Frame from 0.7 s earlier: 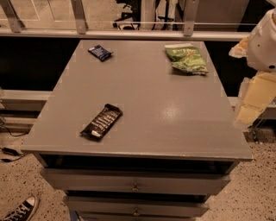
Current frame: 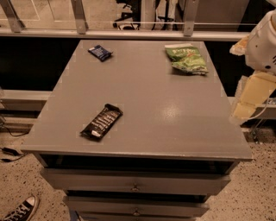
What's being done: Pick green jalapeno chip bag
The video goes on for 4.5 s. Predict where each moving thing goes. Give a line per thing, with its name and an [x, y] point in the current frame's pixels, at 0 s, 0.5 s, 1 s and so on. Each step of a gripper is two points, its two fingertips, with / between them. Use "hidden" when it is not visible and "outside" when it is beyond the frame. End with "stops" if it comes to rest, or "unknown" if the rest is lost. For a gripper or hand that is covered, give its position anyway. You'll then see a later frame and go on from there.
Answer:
green jalapeno chip bag: [187, 59] [187, 59] [187, 59] [187, 59] [187, 59] [187, 58] [186, 54] [183, 51] [176, 44] [170, 35]
robot gripper with yellow fingers: [235, 122]/[234, 110] [220, 102]/[221, 96] [207, 88]/[211, 88] [202, 78]/[205, 79] [196, 71]/[200, 74] [193, 66]/[197, 69] [197, 62]/[199, 64] [192, 51]/[194, 53] [184, 36]/[185, 38] [180, 24]/[182, 26]

